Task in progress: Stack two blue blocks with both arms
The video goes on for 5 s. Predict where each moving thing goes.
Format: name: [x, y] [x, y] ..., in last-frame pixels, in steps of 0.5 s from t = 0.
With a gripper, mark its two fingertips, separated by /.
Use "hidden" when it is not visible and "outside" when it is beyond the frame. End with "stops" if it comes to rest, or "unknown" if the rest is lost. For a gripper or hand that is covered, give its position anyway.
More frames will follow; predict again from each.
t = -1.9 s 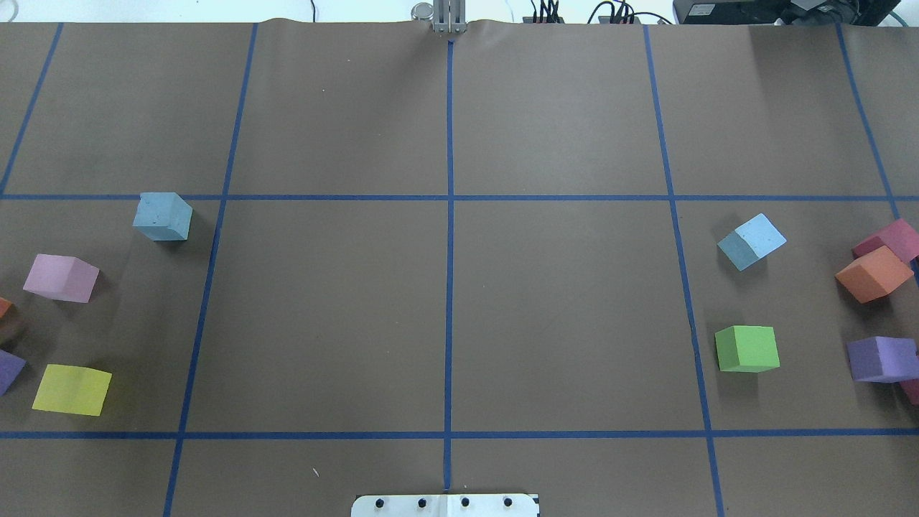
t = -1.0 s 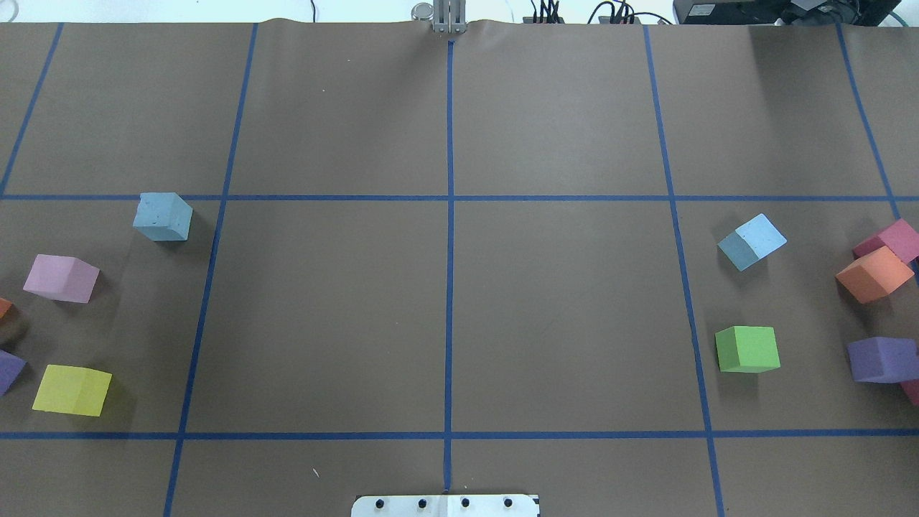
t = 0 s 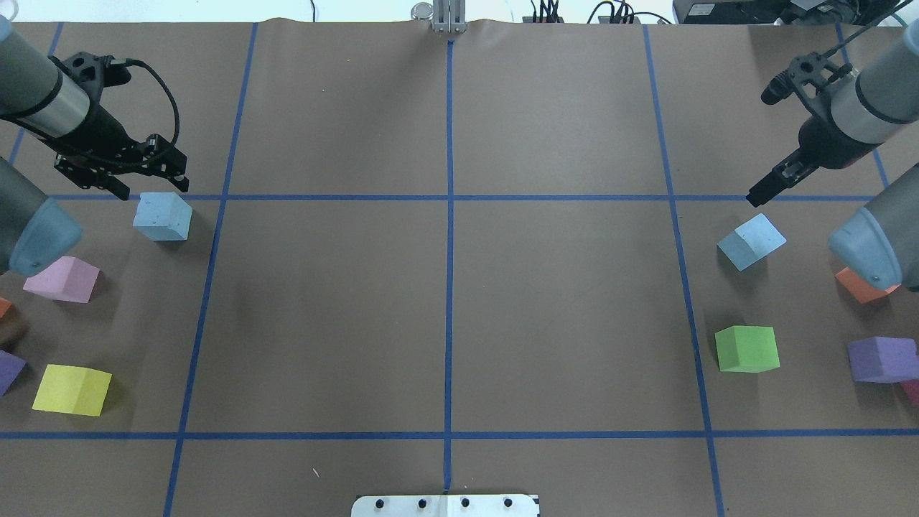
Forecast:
light blue block: [751, 241] [751, 241] [750, 241] [749, 241] [747, 242] [744, 242] [739, 239] [732, 212] [667, 180] [568, 190] [525, 217]
robot's left gripper: [130, 196]/[185, 189] [135, 205]/[190, 200] [131, 205]/[186, 202] [129, 205]/[183, 203] [128, 205]/[182, 203] [127, 206]/[182, 204] [127, 206]/[181, 204] [115, 204]/[169, 205] [115, 202]/[169, 205] [126, 196]/[177, 200] [127, 200]/[176, 202]
robot's right gripper: [754, 203]/[794, 175] [741, 231]/[777, 204] [752, 244]/[787, 218] [746, 253]/[782, 229] [737, 253]/[774, 230] [728, 260]/[761, 238] [724, 257]/[747, 241] [725, 224]/[750, 210] [656, 178]/[687, 168] [553, 190]/[588, 184] [507, 214]/[543, 211]

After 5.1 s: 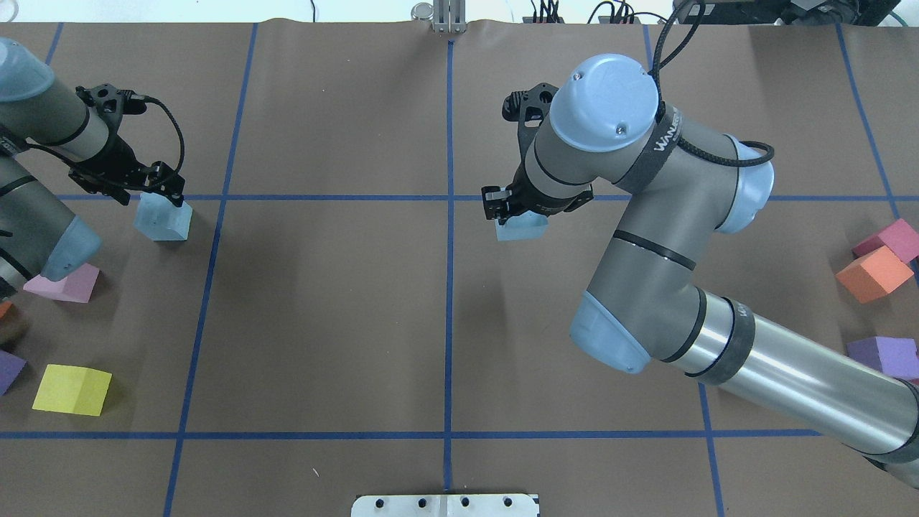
light blue block: [162, 215] [164, 215] [172, 214] [192, 201] [247, 171] [307, 181] [384, 214] [420, 236] [437, 251] stops
light blue block: [520, 220] [505, 234] [472, 242] [447, 246] [443, 265] stops
robot's left gripper: [128, 200]/[177, 201] [135, 201]/[185, 200] [155, 201]/[187, 199] [200, 173]/[228, 167] [234, 156]/[264, 147] [287, 168]/[317, 159] [370, 201]/[402, 194] [419, 237]/[451, 231] [426, 248]/[458, 242] stops
robot's right gripper: [505, 217]/[540, 213] [494, 234]/[529, 230] [456, 241]/[491, 236] [426, 252]/[459, 248] [428, 269]/[460, 264] [428, 228]/[483, 222] [497, 154]/[554, 152] [569, 137]/[625, 131] [595, 142]/[650, 132] [602, 145]/[657, 135] [607, 147]/[662, 137]

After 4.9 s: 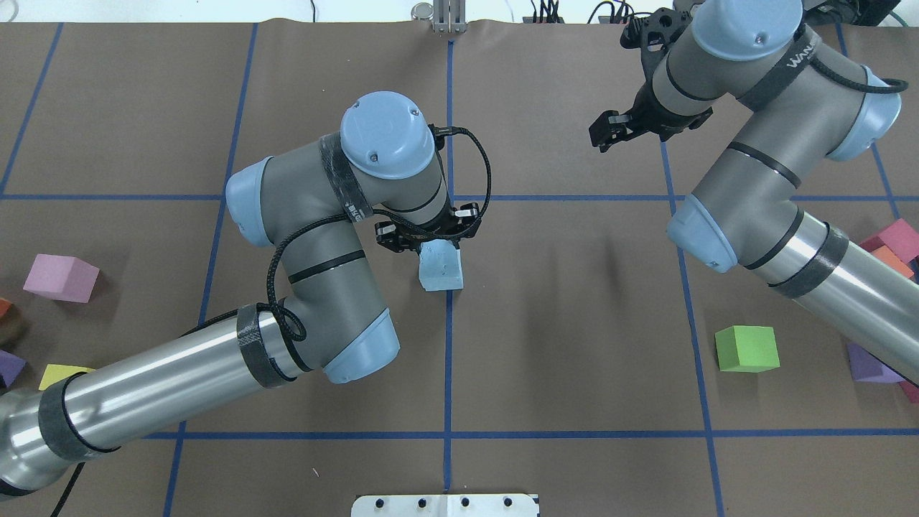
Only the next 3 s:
robot's left gripper: [420, 246]/[452, 240] [420, 242]/[451, 235] [412, 238]/[455, 229] [403, 228]/[459, 216] [328, 182]/[388, 170] [115, 139]/[176, 140] outside
robot's right gripper: [606, 147]/[661, 136] [608, 148]/[663, 137] [607, 148]/[662, 137] [606, 147]/[662, 136] [667, 116]/[725, 111] [838, 97]/[901, 91] outside

